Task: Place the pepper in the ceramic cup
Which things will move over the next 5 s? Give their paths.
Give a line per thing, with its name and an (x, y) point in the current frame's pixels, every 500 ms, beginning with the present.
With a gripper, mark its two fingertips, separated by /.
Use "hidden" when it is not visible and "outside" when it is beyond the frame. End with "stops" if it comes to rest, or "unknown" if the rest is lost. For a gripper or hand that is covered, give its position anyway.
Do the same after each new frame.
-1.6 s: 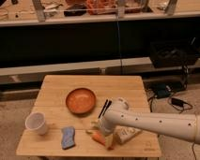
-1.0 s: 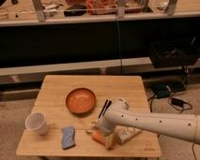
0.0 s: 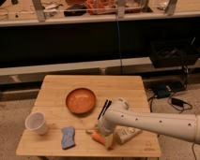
orange toy pepper: (100, 139) (93, 139) (88, 140) stops
robot's right gripper: (101, 141)/(94, 129) (98, 135)/(98, 134) (100, 137)/(96, 131) (98, 136)/(96, 132) (99, 138)/(93, 129) (98, 137)/(93, 130) (99, 139)/(91, 128) (99, 139)/(90, 127) (101, 142)/(87, 124) (99, 144)/(83, 126) (97, 146)/(81, 129)

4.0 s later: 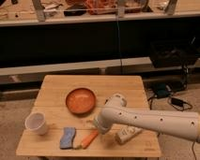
robot's right gripper: (101, 142)/(87, 124) (99, 144)/(83, 126) (97, 146)/(81, 129) (95, 149)/(79, 133) (93, 151)/(77, 134) (91, 151)/(78, 137) (89, 150)/(78, 138) (85, 145)/(82, 142) (85, 143)/(84, 142) (85, 142)/(84, 141) (86, 140)/(85, 139)

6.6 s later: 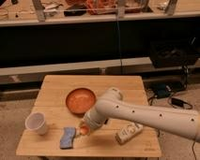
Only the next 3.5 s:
orange toy pepper: (85, 129) (80, 128) (75, 126) (71, 125) (66, 123) (61, 122) (56, 120) (52, 119)
robot's right gripper: (84, 132)/(83, 131) (82, 129)/(80, 128) (79, 127)/(77, 126) (72, 123)/(71, 122) (68, 122)/(67, 121) (62, 121)/(61, 120) (57, 121)/(56, 120) (50, 122)/(49, 121)

